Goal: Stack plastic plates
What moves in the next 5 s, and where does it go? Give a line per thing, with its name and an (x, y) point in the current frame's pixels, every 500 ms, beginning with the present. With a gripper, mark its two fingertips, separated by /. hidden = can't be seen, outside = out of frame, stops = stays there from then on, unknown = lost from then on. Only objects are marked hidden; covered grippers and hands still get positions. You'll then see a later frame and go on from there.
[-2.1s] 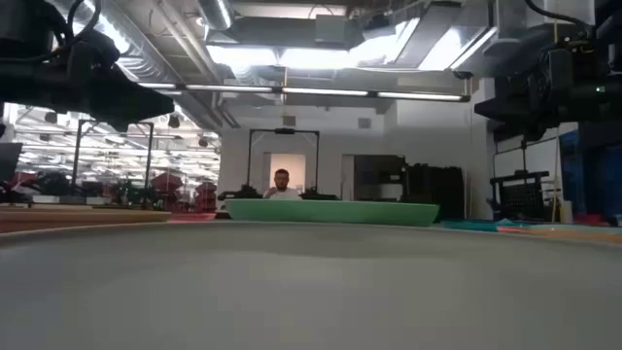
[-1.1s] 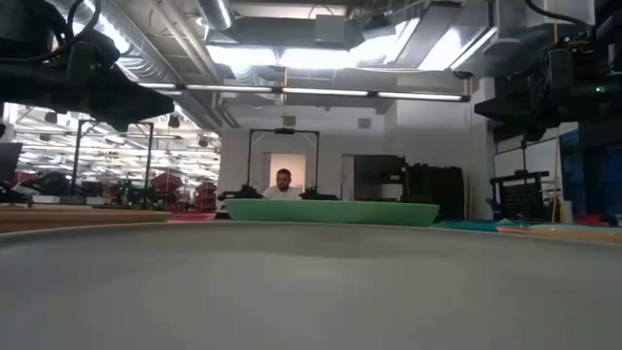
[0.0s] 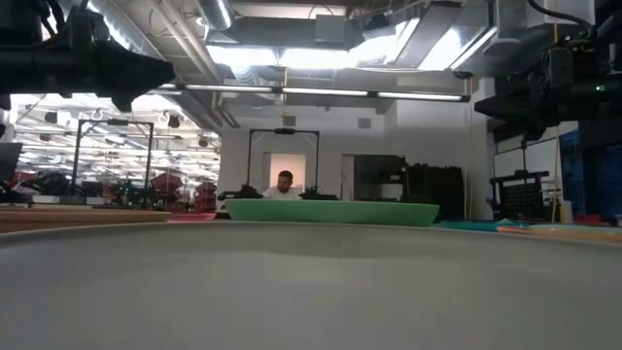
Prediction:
green plastic plate: (331, 212) (331, 212) (331, 212) (331, 212) (331, 212) (331, 212) (333, 211) (337, 208) (331, 155) (319, 68) (296, 151)
robot's left gripper: (173, 73)/(172, 67) (188, 83)/(187, 78) (221, 127)/(223, 121) (251, 146)/(255, 141) (254, 167)/(260, 162) (249, 204)/(263, 197) (255, 218)/(263, 214) (270, 207)/(271, 207) (280, 173)/(280, 173) (282, 123)/(282, 123) (272, 171)/(272, 170)
robot's right gripper: (476, 106)/(476, 106) (469, 122)/(469, 123) (458, 108)/(458, 108) (438, 88)/(438, 88) (427, 85)/(427, 86) (428, 90)/(428, 90) (427, 84)/(427, 84) (428, 89)/(428, 89) (428, 90)/(428, 90) (428, 89)/(428, 89) (429, 99)/(429, 99)

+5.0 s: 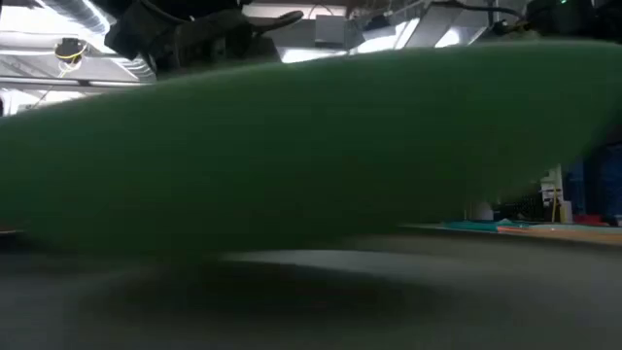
green plastic plate: (296, 151) (313, 218) (321, 202) (321, 194) (320, 196) (318, 199) (316, 202) (322, 205) (330, 207) (339, 210) (340, 211)
large grey plate: (311, 288) (311, 288) (311, 288) (311, 288) hidden hidden hidden hidden hidden (336, 232) (336, 232)
robot's left gripper: (272, 171)/(272, 170) (280, 182)/(281, 178) (267, 145)/(265, 132) (198, 127)/(183, 107) (225, 130)/(216, 113) (225, 130)/(216, 113) (217, 128)/(208, 108) (220, 127)/(211, 107) (224, 127)/(216, 108) (233, 129)/(227, 112) (189, 135)/(182, 121)
robot's right gripper: (429, 99)/(429, 99) (428, 100)/(427, 101) (471, 81)/(463, 88) outside/(584, 179) outside outside outside/(599, 256) (548, 256)/(542, 252) (442, 235)/(440, 234) (391, 210)/(383, 204) (422, 184)/(400, 175)

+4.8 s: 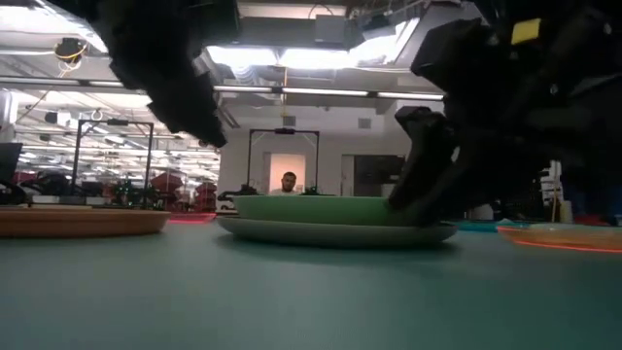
dark blue plate: hidden hidden hidden hidden hidden (28, 177) (139, 55) (276, 89) (324, 122) (338, 171) (340, 185)
robot's left gripper: (221, 143)/(215, 130) (90, 123)/(69, 102) outside outside outside outside (156, 97)/(155, 95) (256, 97)/(256, 96) (288, 105)/(289, 104) (301, 158)/(302, 158) (299, 166)/(302, 164)
robot's right gripper: (411, 213)/(389, 200) (443, 179)/(416, 173) (452, 181)/(423, 175) (466, 186)/(433, 181) (505, 183)/(462, 177) (590, 171)/(522, 167) (595, 180)/(528, 175) (559, 141)/(510, 140) (555, 117)/(522, 117) (554, 127)/(527, 125) (544, 125)/(520, 121)

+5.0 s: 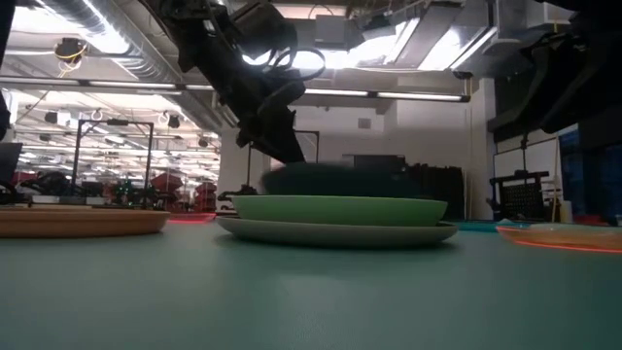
orange-brown opaque plate: (76, 223) (76, 223) (77, 223) (80, 223) (83, 223) (86, 223) (86, 223) (124, 193) (172, 156) (246, 127) (323, 148)
robot's left gripper: (299, 166)/(302, 164) (270, 135)/(272, 131) (173, 157)/(171, 153) (117, 187)/(116, 185) (96, 223)/(93, 223) (97, 203)/(93, 203) (80, 222)/(72, 222) (76, 234)/(73, 234) (108, 176)/(108, 176) (243, 99)/(243, 99) (324, 144)/(324, 144)
robot's right gripper: (544, 125)/(520, 121) (538, 121)/(515, 118) (535, 117)/(512, 114) (526, 112)/(504, 108) (524, 112)/(503, 107) (522, 111)/(502, 106) (522, 111)/(502, 106) (518, 109)/(499, 104) stops

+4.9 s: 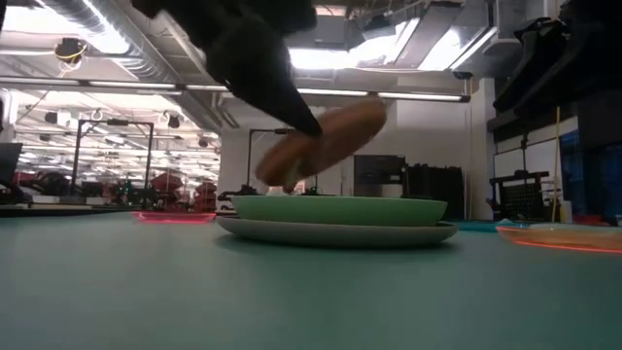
orange-brown opaque plate: (322, 142) (327, 171) hidden hidden hidden hidden hidden hidden hidden hidden hidden
translucent orange plate: (570, 237) (570, 237) (570, 237) (570, 237) (562, 236) (553, 234) (544, 232) (486, 186) (427, 147) (370, 144) (346, 159)
robot's left gripper: (317, 131)/(317, 131) (323, 176)/(323, 176) (321, 177)/(320, 179) (308, 149)/(306, 148) (306, 138)/(305, 139) (307, 137)/(306, 137) (305, 132)/(303, 133) (282, 84)/(277, 81) (271, 92)/(265, 89) (251, 133)/(244, 134) (230, 107)/(224, 104)
robot's right gripper: (516, 109)/(498, 104) (516, 109)/(498, 103) (521, 111)/(501, 106) (603, 159)/(566, 161) (596, 238)/(570, 224) (576, 243)/(569, 238) (566, 233)/(566, 233) (520, 168)/(520, 168) (451, 130)/(451, 130) (394, 108)/(394, 108) (359, 132)/(359, 132)

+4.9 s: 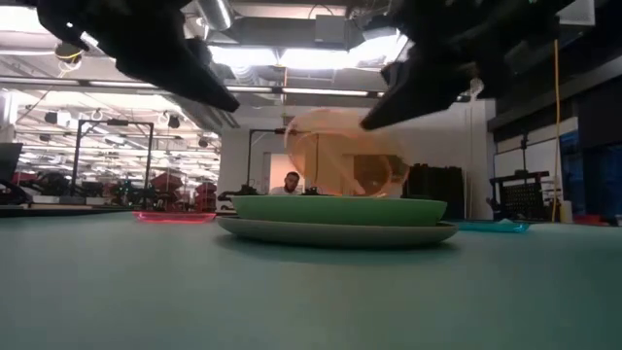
translucent orange plate: (347, 156) (340, 174) hidden hidden hidden hidden hidden hidden hidden hidden hidden
translucent teal plate: (483, 227) (483, 227) (483, 227) (483, 227) (483, 227) (483, 227) (483, 227) (480, 226) (463, 221) (436, 213) (393, 199)
robot's left gripper: (236, 107)/(230, 104) (229, 103)/(226, 99) (234, 104)/(231, 101) (245, 114)/(242, 114) (255, 133)/(250, 131) (238, 141)/(234, 140) stops
robot's right gripper: (365, 120)/(365, 120) (353, 164)/(353, 164) (353, 164)/(350, 162) (389, 144)/(384, 143) (428, 179)/(429, 175) (452, 203)/(457, 199) (455, 223)/(460, 218) (455, 229)/(457, 228) (454, 226)/(454, 225) (426, 192)/(426, 192) (375, 141)/(375, 141)

